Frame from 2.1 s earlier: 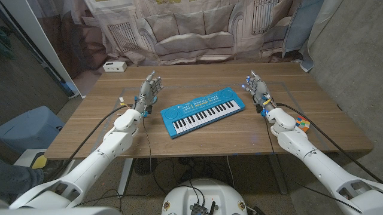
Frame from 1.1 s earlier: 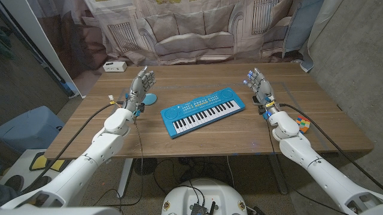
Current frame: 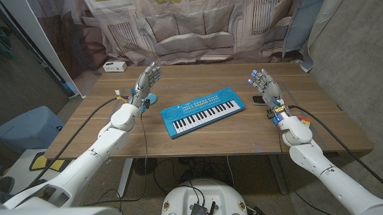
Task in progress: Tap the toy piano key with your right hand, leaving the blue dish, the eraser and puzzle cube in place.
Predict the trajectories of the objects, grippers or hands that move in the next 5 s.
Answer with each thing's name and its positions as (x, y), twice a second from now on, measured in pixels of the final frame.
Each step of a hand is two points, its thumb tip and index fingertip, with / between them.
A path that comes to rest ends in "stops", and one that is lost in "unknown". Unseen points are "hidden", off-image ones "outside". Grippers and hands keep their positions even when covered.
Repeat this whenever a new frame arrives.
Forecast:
left robot hand: (154, 63)/(159, 67) (154, 62)/(160, 67) (156, 64)/(162, 69) (158, 65)/(163, 70) (160, 66)/(165, 70) (164, 66)/(169, 70) (167, 66)/(172, 70) stops
right robot hand: (263, 69)/(254, 72) (263, 72)/(254, 73) (265, 76)/(257, 76) (266, 81)/(259, 79) (265, 86)/(259, 82) (261, 94)/(259, 85) (257, 98)/(258, 86) (255, 98)/(257, 88) (252, 99)/(255, 86) (246, 101)/(250, 85) (243, 102)/(246, 89)

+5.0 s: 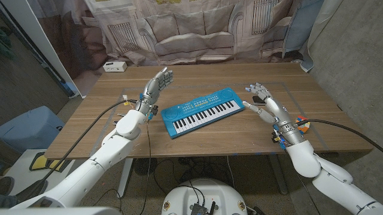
right robot hand: (243, 102)/(246, 89) (240, 103)/(242, 90) (238, 103)/(239, 92) (235, 103)/(237, 94) (232, 104)/(236, 94) (229, 106)/(233, 95) (226, 107)/(230, 96) (224, 108)/(228, 98) (223, 110)/(228, 101) (223, 111)/(227, 103) (223, 112)/(227, 105)

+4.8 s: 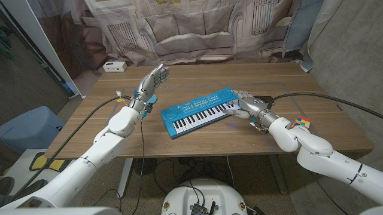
right robot hand: (223, 111)/(227, 103) (223, 113)/(227, 107) (223, 114)/(227, 110) stops

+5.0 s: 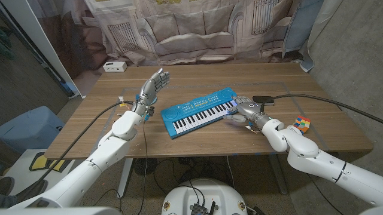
left robot hand: (162, 69)/(168, 72) (161, 68)/(168, 71) (161, 68)/(167, 71) (160, 68)/(167, 71) (161, 67)/(167, 71) (161, 68)/(168, 71) (161, 68)/(168, 71) (163, 68)/(169, 71) (165, 67)/(171, 70) (169, 65)/(174, 69) (171, 65)/(176, 69)
right robot hand: (223, 117)/(228, 112) (222, 116)/(227, 111) (222, 115)/(227, 109) (221, 113)/(227, 107) (221, 112)/(227, 99) (221, 111)/(226, 91) (222, 110)/(227, 89) (223, 105)/(230, 86) (226, 99)/(233, 82) (232, 92)/(238, 78) (240, 84)/(244, 75)

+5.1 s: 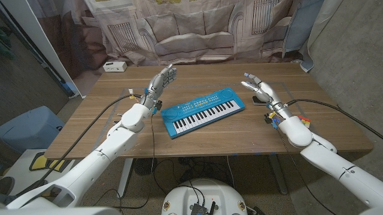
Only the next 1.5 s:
right robot hand: (242, 82)/(245, 74) (250, 80)/(248, 74) (257, 74)/(252, 73) (258, 71)/(248, 73)

